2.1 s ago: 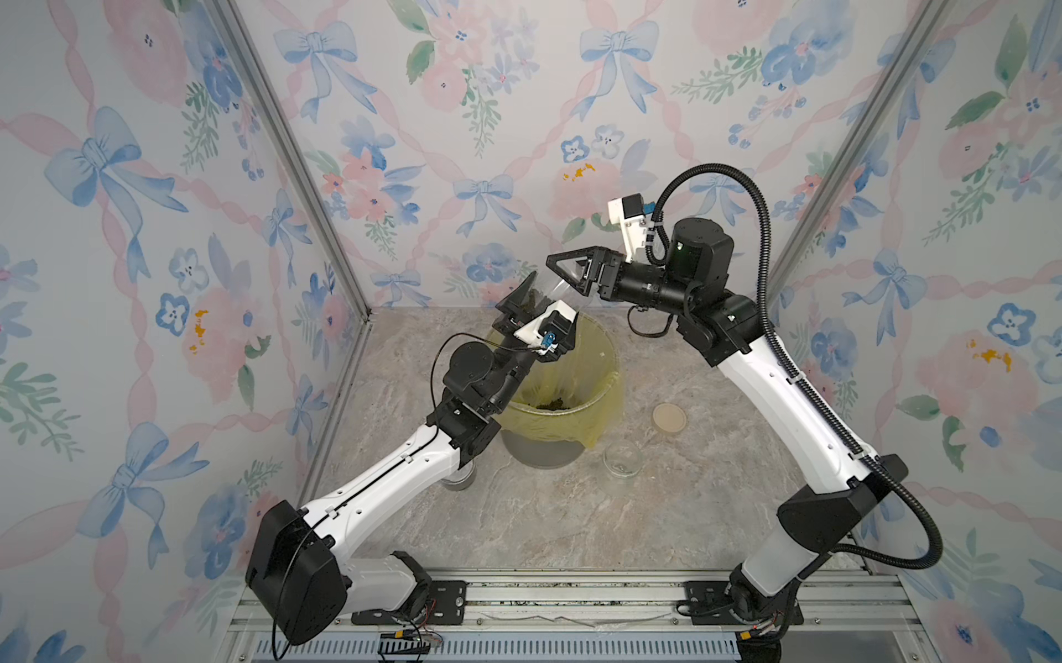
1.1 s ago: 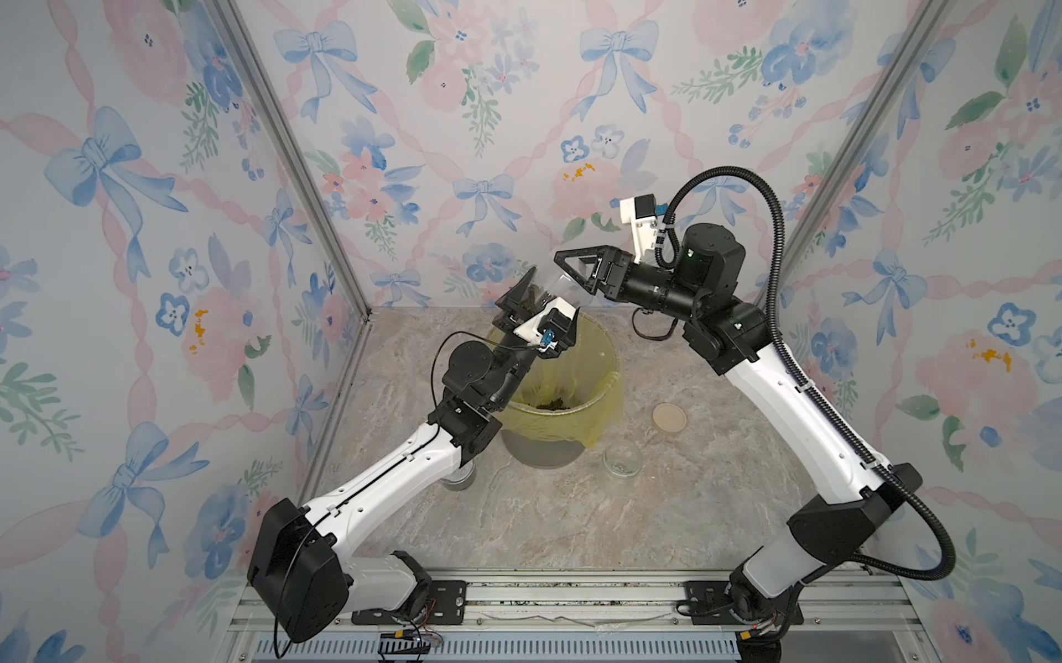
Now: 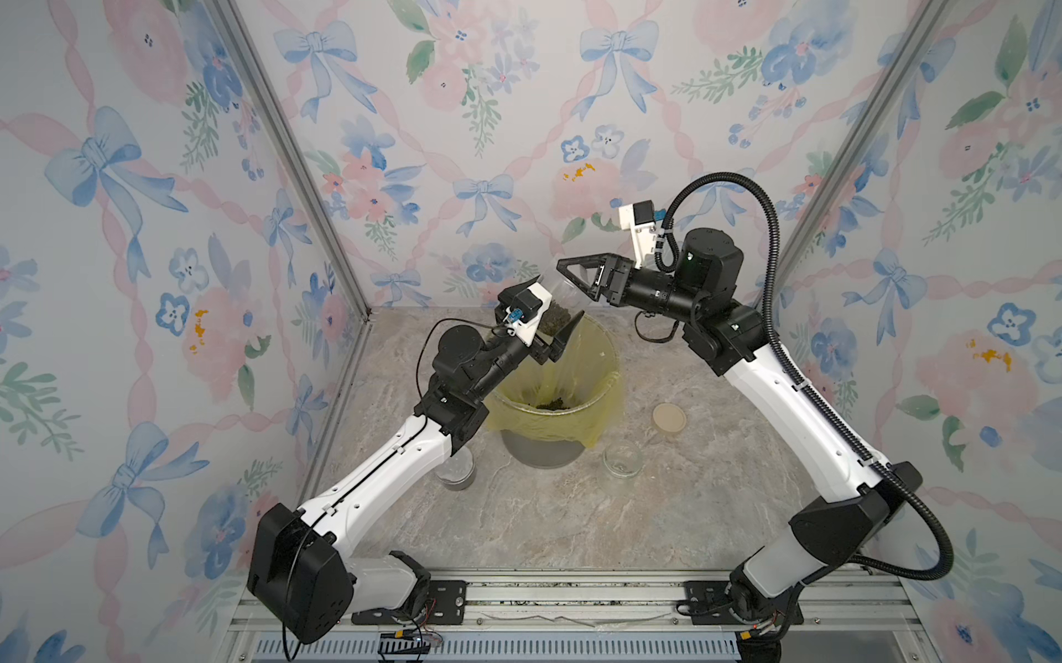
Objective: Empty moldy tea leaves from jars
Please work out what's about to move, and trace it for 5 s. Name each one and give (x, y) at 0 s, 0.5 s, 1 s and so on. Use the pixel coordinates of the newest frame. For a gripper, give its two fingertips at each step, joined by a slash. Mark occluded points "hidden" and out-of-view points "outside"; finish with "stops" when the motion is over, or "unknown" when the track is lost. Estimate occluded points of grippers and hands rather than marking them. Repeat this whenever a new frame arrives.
robot's left gripper: (543, 279)/(580, 311) (554, 280)/(586, 311) (565, 279)/(588, 309) (569, 278)/(589, 307) (564, 274)/(588, 304) (557, 274)/(590, 311) (555, 275)/(587, 310) stops
robot's right gripper: (561, 264)/(577, 267) (568, 265)/(580, 262) (575, 265)/(581, 255) (580, 264)/(582, 252) (583, 263)/(584, 251) (609, 249)/(622, 256) (596, 262)/(619, 282) (594, 253)/(615, 275) (576, 252)/(597, 273) (568, 252)/(588, 271) (563, 257)/(583, 273)

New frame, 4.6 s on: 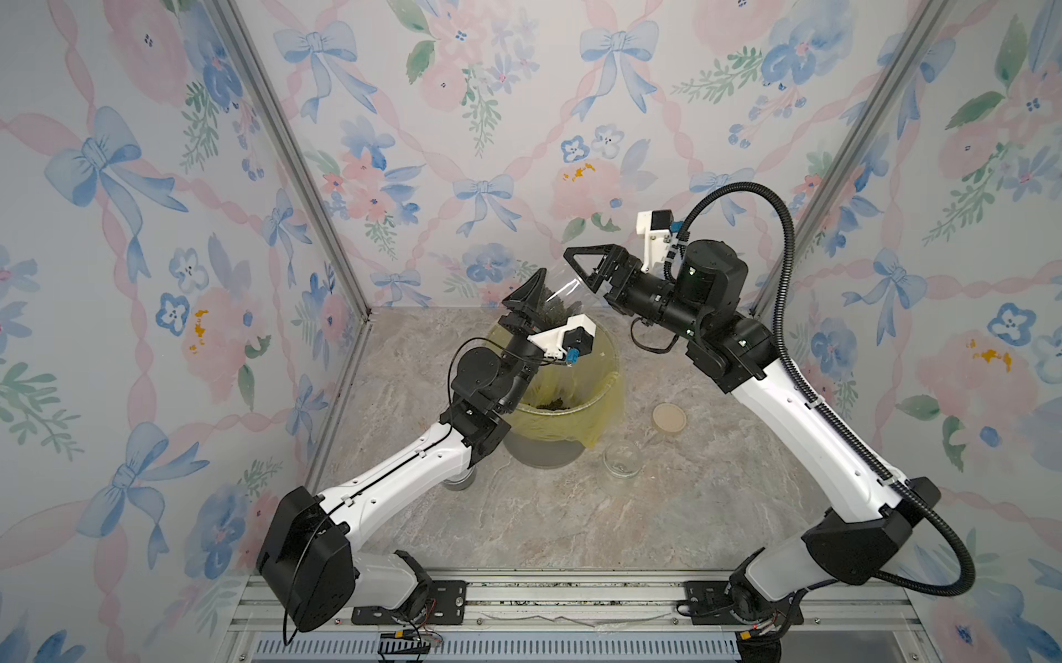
robot's right gripper: (566, 253)/(587, 272) (563, 257)/(583, 273) (569, 262)/(588, 276) (571, 263)/(589, 272) (572, 266)/(587, 268) (576, 265)/(587, 262) (580, 263)/(592, 259) (593, 261)/(607, 260) (608, 258)/(628, 274) (584, 250)/(603, 270) (571, 248)/(591, 268)

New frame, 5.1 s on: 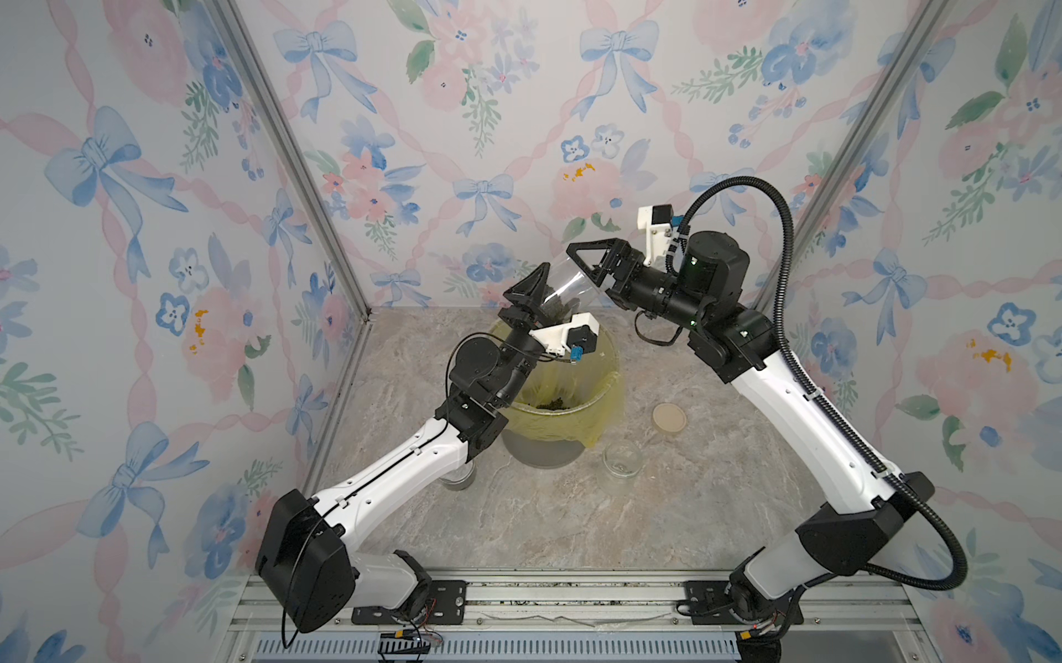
large clear glass jar: (566, 288) (567, 288) (567, 288) (568, 290) (568, 290) (568, 291) (568, 292) (569, 286) (567, 274) (559, 264) (548, 265)
robot's left gripper: (549, 267)/(575, 298) (551, 268)/(576, 298) (552, 268)/(577, 298) (551, 268)/(577, 298) (554, 268)/(585, 302) (553, 270)/(587, 306) (558, 273)/(588, 309) (565, 275)/(589, 309) (571, 265)/(586, 292) (564, 259)/(576, 278) (552, 252)/(568, 273)
robot's right gripper: (569, 249)/(589, 269) (574, 244)/(590, 265) (573, 245)/(590, 265) (573, 246)/(589, 265) (574, 248)/(590, 263) (576, 249)/(591, 259) (579, 251)/(592, 258) (584, 252)/(594, 255) (587, 238)/(594, 238) (592, 222)/(595, 223) (609, 210)/(613, 212)

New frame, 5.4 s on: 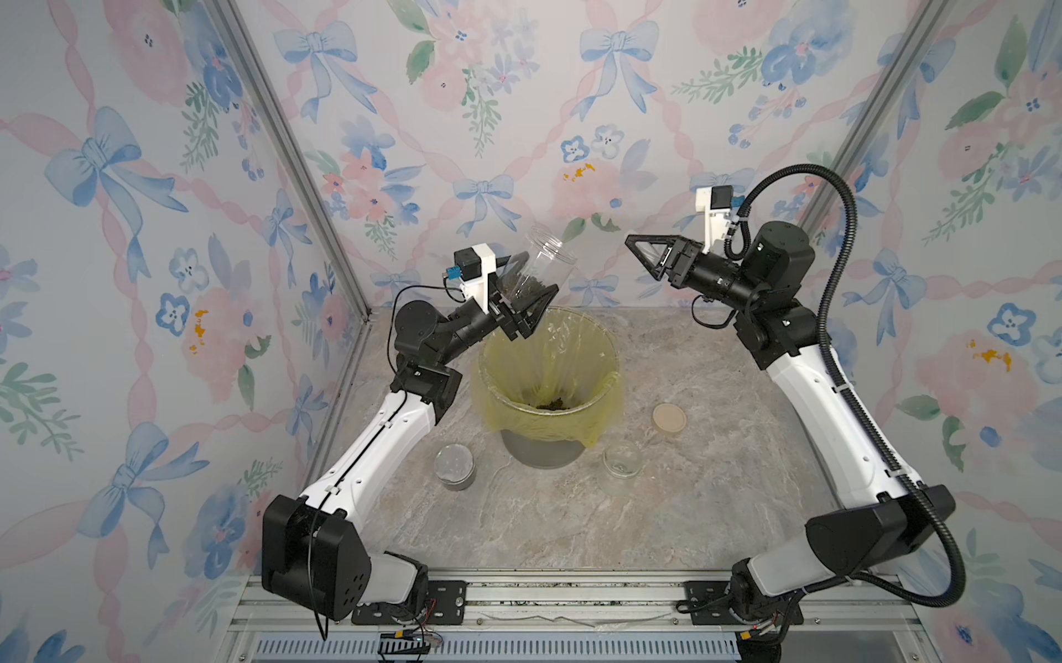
large clear glass jar: (538, 273) (528, 282) (521, 295) (513, 309) (508, 320) (509, 319) (515, 312) (527, 290) (546, 279) (561, 280) (569, 280)
robot's left gripper: (529, 258)/(555, 287) (516, 264)/(547, 294) (499, 287)/(533, 319) (490, 300)/(526, 333) (492, 304)/(529, 338) (492, 304)/(529, 338) (499, 299)/(535, 331) (512, 272)/(547, 303) (538, 261)/(570, 294) (554, 261)/(585, 297) (565, 264)/(595, 300)
robot's right gripper: (629, 239)/(644, 242) (644, 315)/(669, 319) (640, 368)/(667, 371) (624, 381)/(652, 383) (611, 394)/(642, 395) (612, 387)/(646, 389) (654, 338)/(687, 347) (663, 279)/(682, 288) (600, 275)/(612, 273) (564, 271)/(580, 269) (559, 267)/(576, 266)

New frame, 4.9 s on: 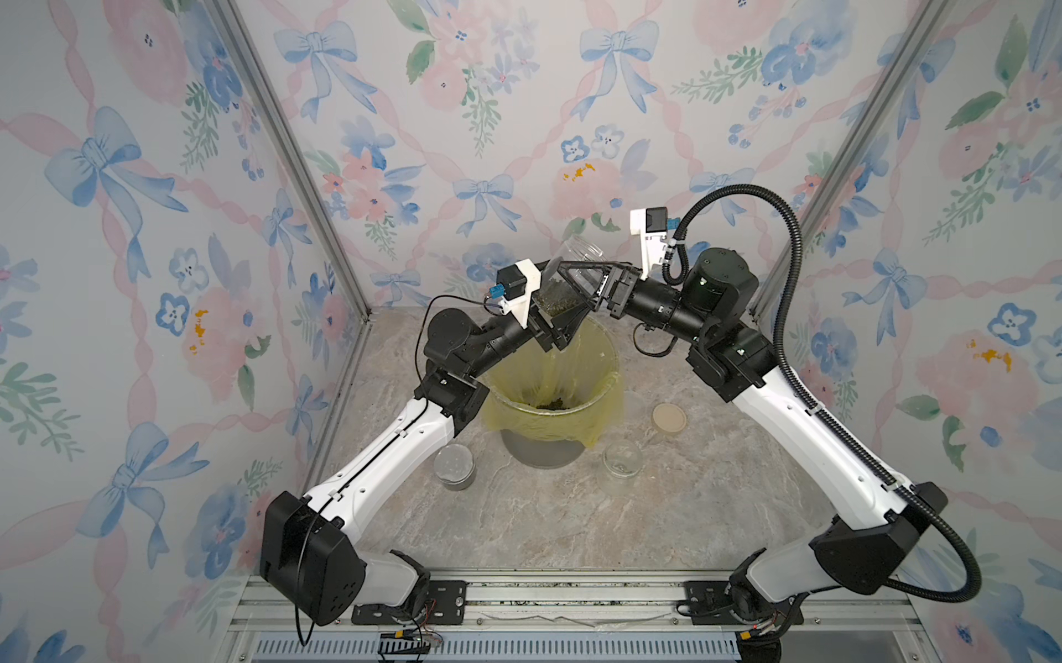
large clear glass jar: (569, 280) (571, 282) (573, 290) (569, 294) (566, 297) (564, 295) (565, 293) (558, 296) (540, 317) (538, 345) (541, 355)
robot's left gripper: (565, 264)/(595, 300) (564, 263)/(595, 299) (560, 276)/(597, 321) (543, 285)/(587, 330) (546, 279)/(593, 323) (549, 267)/(596, 309) (554, 269)/(594, 306) (550, 276)/(589, 311) (520, 298)/(560, 325) (520, 329)/(557, 349) (528, 333)/(564, 351)
robot's right gripper: (559, 267)/(576, 267) (560, 266)/(576, 265) (559, 271)/(571, 274) (567, 266)/(572, 275) (568, 265)/(570, 278) (565, 267)/(567, 282) (563, 267)/(565, 283) (599, 276)/(600, 292) (648, 311)/(648, 328) (654, 345)/(659, 357) (648, 358)/(658, 366)

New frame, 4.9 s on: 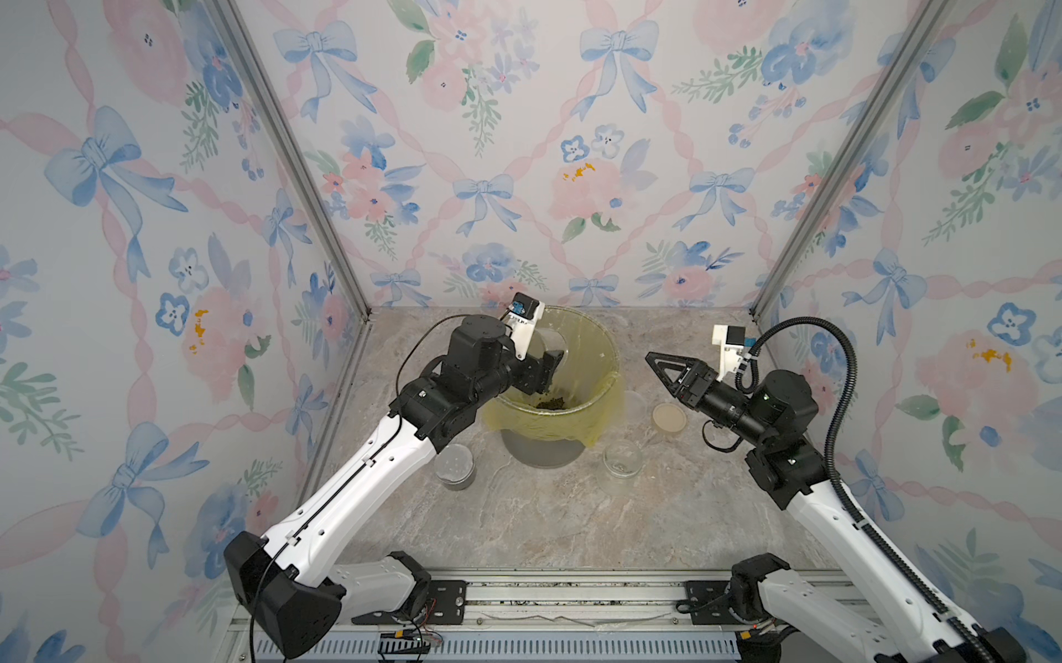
large clear glass jar: (539, 353) (548, 363) (548, 355) (553, 355) (556, 353) (550, 346) (543, 341) (534, 341) (559, 336) (584, 330) (604, 325)
robot's left gripper: (525, 336)/(561, 353) (536, 339)/(570, 356) (540, 334)/(574, 354) (539, 332)/(573, 350) (550, 331)/(586, 352) (534, 323)/(570, 339) (527, 327)/(563, 346) (519, 319)/(556, 344) (562, 306)/(599, 335) (583, 287)/(621, 321) (599, 296)/(636, 333)
robot's right gripper: (649, 356)/(658, 365) (649, 362)/(660, 370) (650, 364)/(661, 372) (651, 367)/(661, 375) (650, 364)/(658, 374) (654, 363)/(659, 373) (666, 358)/(663, 371) (660, 349)/(650, 363) (643, 325)/(631, 340) (621, 306)/(618, 322) (606, 290)/(607, 307)

